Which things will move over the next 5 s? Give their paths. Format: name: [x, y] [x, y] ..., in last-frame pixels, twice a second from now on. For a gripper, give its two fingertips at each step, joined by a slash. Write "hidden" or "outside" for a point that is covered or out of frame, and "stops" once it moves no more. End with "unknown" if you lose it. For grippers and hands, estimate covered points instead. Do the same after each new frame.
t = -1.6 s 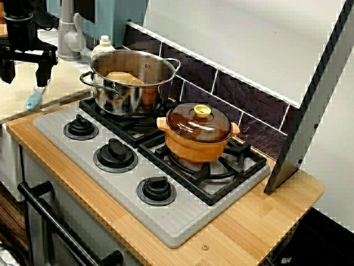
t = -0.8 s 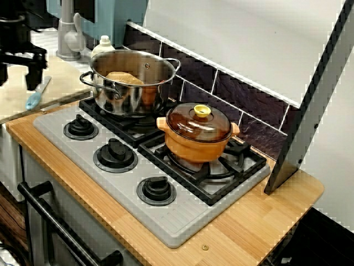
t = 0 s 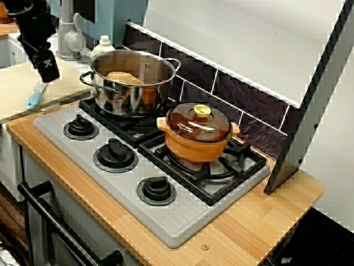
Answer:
black robot gripper: [40, 71]/[51, 80] [55, 58]/[54, 71] [62, 44]/[51, 60] [57, 31]/[40, 45] [74, 32]/[56, 45] [94, 31]/[76, 45] [98, 23]/[81, 36] [101, 28]/[87, 40] [111, 28]/[98, 40] [114, 33]/[101, 45] [116, 40]/[104, 52]

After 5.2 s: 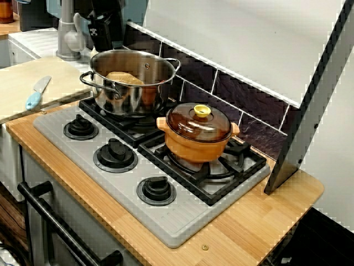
cream plastic bottle: [103, 59] [103, 59] [103, 59] [103, 58] [86, 50] [86, 50] [85, 50] [81, 50] [78, 54] [76, 58] [75, 60]
black robot gripper: [117, 42]/[105, 54] [117, 50]/[105, 62] [118, 57]/[105, 68] [116, 57]/[104, 69] [106, 62]/[98, 75] [104, 57]/[98, 70] [92, 51]/[91, 63] [76, 50]/[80, 62] [66, 52]/[72, 63] [57, 54]/[64, 64] [45, 54]/[54, 63]

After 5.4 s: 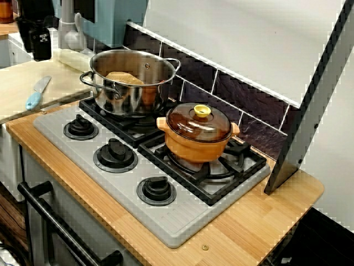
black robot gripper: [32, 52]/[43, 60] [21, 62]/[42, 71] [11, 72]/[42, 82] [11, 78]/[43, 87] [12, 91]/[44, 98] [19, 95]/[41, 100] [26, 99]/[38, 102] [24, 100]/[36, 103] [15, 99]/[38, 104] [11, 97]/[42, 104] [12, 96]/[43, 104]

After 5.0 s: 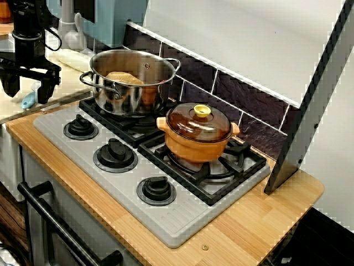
toy knife with blue handle: [34, 93] [34, 93] [34, 93] [34, 93] [35, 89] [35, 79] [37, 68] [42, 59] [47, 48] [48, 38] [50, 28]
black robot gripper: [12, 96]/[43, 104] [12, 98]/[43, 105] [14, 100]/[43, 108] [17, 100]/[38, 105] [19, 96]/[34, 100] [19, 85]/[35, 88] [22, 72]/[37, 76] [27, 61]/[42, 65] [29, 48]/[46, 52] [29, 36]/[47, 41] [31, 25]/[50, 29]

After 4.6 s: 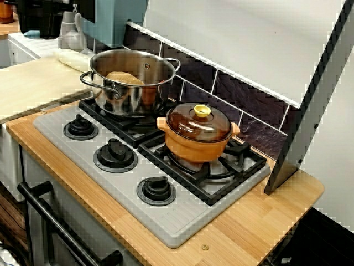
toy knife with blue handle: [49, 36] [50, 26] [54, 19] [63, 24] [69, 30] [71, 33] [90, 43] [113, 54] [89, 49] [73, 45] [92, 53]
black robot gripper: [29, 34]/[47, 39] [32, 22]/[50, 26] [35, 14]/[55, 18] [42, 17]/[64, 22] [49, 22]/[71, 28] [51, 24]/[73, 31] [72, 35]/[93, 41] [95, 47]/[117, 52] [69, 41]/[91, 47] [50, 35]/[73, 42] [71, 45]/[93, 51]

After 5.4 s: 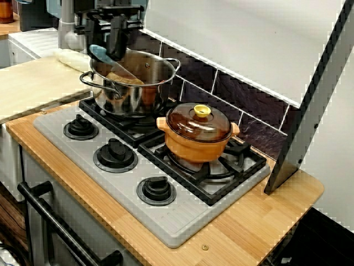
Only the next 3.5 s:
toy knife with blue handle: [112, 63] [120, 67] [125, 70] [126, 73] [120, 74] [117, 70] [113, 67] [110, 64]
black robot gripper: [93, 55]/[114, 60] [101, 60]/[124, 65] [107, 64]/[129, 69] [108, 67]/[129, 72] [102, 68]/[124, 74] [98, 64]/[120, 69] [94, 59]/[115, 65] [90, 55]/[112, 61]

